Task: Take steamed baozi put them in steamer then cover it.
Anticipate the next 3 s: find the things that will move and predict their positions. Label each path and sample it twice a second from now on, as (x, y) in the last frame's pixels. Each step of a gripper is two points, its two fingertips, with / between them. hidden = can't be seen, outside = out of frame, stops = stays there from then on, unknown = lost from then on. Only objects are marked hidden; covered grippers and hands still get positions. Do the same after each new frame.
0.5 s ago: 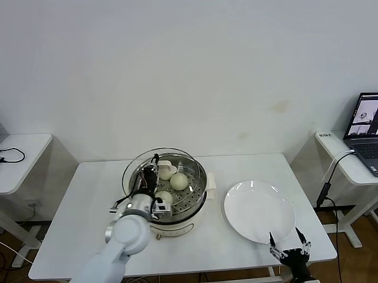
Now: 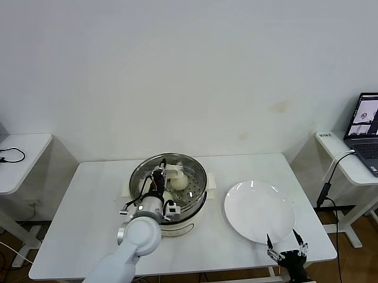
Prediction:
robot's left gripper: (165, 160)/(165, 161) (167, 161)/(167, 162) (165, 158)/(166, 167) (156, 161)/(163, 178) (119, 180)/(144, 192) (80, 221)/(110, 220) (71, 243)/(100, 238)
robot's right gripper: (295, 231)/(270, 235) (294, 232)/(270, 236) (293, 233)/(269, 237) (292, 234)/(268, 238) (288, 236)/(264, 240) (277, 237)/(254, 243) (272, 238)/(248, 245)

